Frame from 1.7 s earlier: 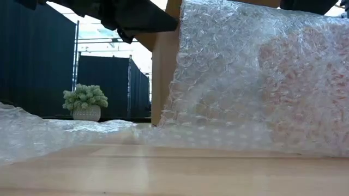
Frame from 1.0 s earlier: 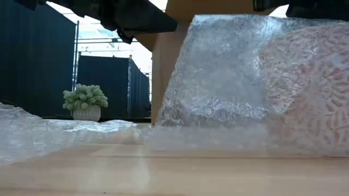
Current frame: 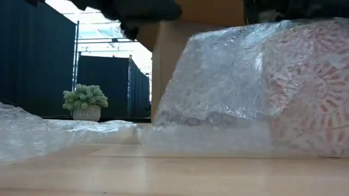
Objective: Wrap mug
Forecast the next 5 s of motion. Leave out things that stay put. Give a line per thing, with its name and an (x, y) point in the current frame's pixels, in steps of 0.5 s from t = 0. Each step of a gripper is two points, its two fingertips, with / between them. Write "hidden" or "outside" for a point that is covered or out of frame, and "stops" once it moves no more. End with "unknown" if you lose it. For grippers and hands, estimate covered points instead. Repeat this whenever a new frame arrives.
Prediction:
left gripper: (182, 9)/(179, 16) (233, 12)/(230, 18) (284, 15)/(280, 20) (282, 27)/(278, 32) (281, 28)/(278, 33) (281, 28)/(278, 33) (281, 28)/(278, 33) (281, 28)/(278, 33) (282, 26)/(279, 32) (290, 24)/(286, 31) (296, 24)/(292, 30)
right gripper: (292, 39)/(301, 40) (292, 38)/(300, 39) (292, 37)/(300, 38) (282, 34)/(290, 36) (280, 33)/(288, 35) (279, 33)/(287, 34) (278, 29)/(288, 30) outside (304, 29)/(322, 28) (303, 32)/(320, 31) (301, 34)/(316, 33)

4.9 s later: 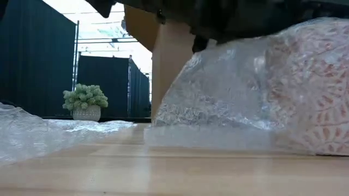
orange patterned mug: (314, 89) (317, 89) (319, 89) (320, 89) (320, 89) (322, 89) (323, 89) (323, 89) (325, 89) (327, 90) (329, 90)
clear bubble wrap sheet: (257, 96) (261, 99) (264, 101) (265, 102) (265, 101) (268, 101) (268, 97) (270, 100) (275, 104) (277, 110) (279, 115)
left gripper: (296, 23)/(292, 29) (298, 27)/(294, 34) (300, 31)/(295, 37) (301, 31)/(296, 37) (302, 32)/(297, 38) (305, 30)/(300, 36) outside (292, 20)/(287, 27) (297, 28)/(292, 34) (301, 30)/(295, 37) (304, 33)/(298, 39)
right gripper: (302, 35)/(318, 34) (298, 32)/(308, 32) (296, 29)/(302, 29) (289, 33)/(301, 35) (303, 29)/(313, 31) (307, 28)/(317, 30) (304, 29)/(315, 30) (308, 28)/(319, 29) (317, 21)/(329, 23) (308, 32)/(319, 33) (299, 40)/(310, 42)

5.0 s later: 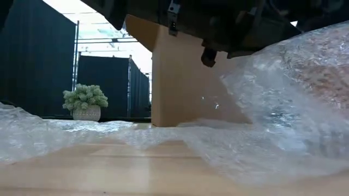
orange patterned mug: (329, 90) (329, 91) (330, 92) (331, 93) (333, 96) (337, 97) (341, 98) (340, 97) (338, 97) (337, 99) (336, 100)
clear bubble wrap sheet: (279, 115) (278, 114) (278, 114) (280, 116) (280, 121) (270, 126) (266, 130) (269, 130) (270, 128) (271, 122) (272, 117)
left gripper: (304, 33)/(298, 39) (303, 28)/(298, 34) (287, 24)/(280, 30) (216, 39)/(209, 43) (197, 97)/(192, 101) (191, 123)/(182, 122) (191, 136)/(182, 134) (199, 128)/(194, 131) (204, 125)/(200, 128) stops
right gripper: (299, 40)/(310, 42) (297, 42)/(308, 44) (296, 44)/(306, 46) (302, 47)/(313, 49) (313, 44)/(323, 46) (329, 40)/(338, 42) (339, 38)/(347, 40) outside outside outside (330, 45)/(340, 47)

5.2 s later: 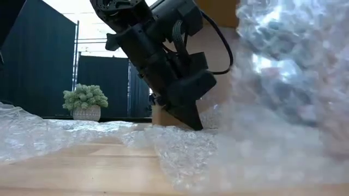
orange patterned mug: (335, 101) (331, 102) (328, 102) (327, 102) (327, 102) (327, 102) (333, 100) (334, 100) (334, 100) (334, 97) (334, 94)
clear bubble wrap sheet: (273, 114) (274, 120) (245, 108) (232, 118) (245, 131) (254, 134) (259, 134) (260, 134) (260, 134) (260, 133) (262, 131)
left gripper: (203, 128)/(198, 131) (204, 128)/(200, 131) (197, 40)/(193, 45) (194, 46)/(190, 51) (212, 29)/(204, 38) (270, 22)/(262, 29) (299, 27)/(291, 34) (301, 28)/(294, 35) (302, 29)/(294, 37) (300, 27)/(293, 35) (305, 29)/(298, 35)
right gripper: (330, 45)/(340, 47) (325, 45)/(336, 47) (322, 45)/(333, 47) (320, 46)/(330, 49) (320, 47)/(331, 49) (321, 48)/(332, 51) (327, 47)/(338, 50) outside outside (330, 36)/(344, 39) (333, 42)/(345, 44)

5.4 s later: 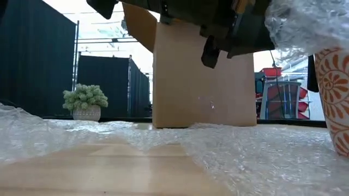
left gripper: (313, 37)/(306, 44) (313, 37)/(306, 44) (313, 37)/(306, 44) (313, 37)/(306, 44) (313, 38)/(306, 45) (314, 39)/(306, 45) (313, 39)/(306, 45) (314, 39)/(306, 45) (314, 40)/(307, 46) (272, 48)/(263, 56) (230, 56)/(219, 65)

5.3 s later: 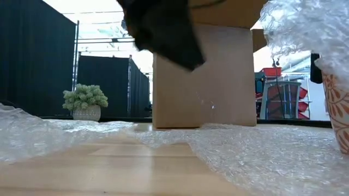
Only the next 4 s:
clear bubble wrap sheet: (270, 129) (270, 129) (270, 129) (271, 128) (272, 127) (278, 119) (287, 95) (296, 98) (294, 103)
left gripper: (205, 61)/(192, 71) (168, 111)/(161, 113) (171, 121)/(166, 125) (178, 127)/(169, 128) (183, 137)/(166, 132) (198, 101)/(192, 105) (262, 2)/(254, 8) outside (330, 15)/(324, 23)

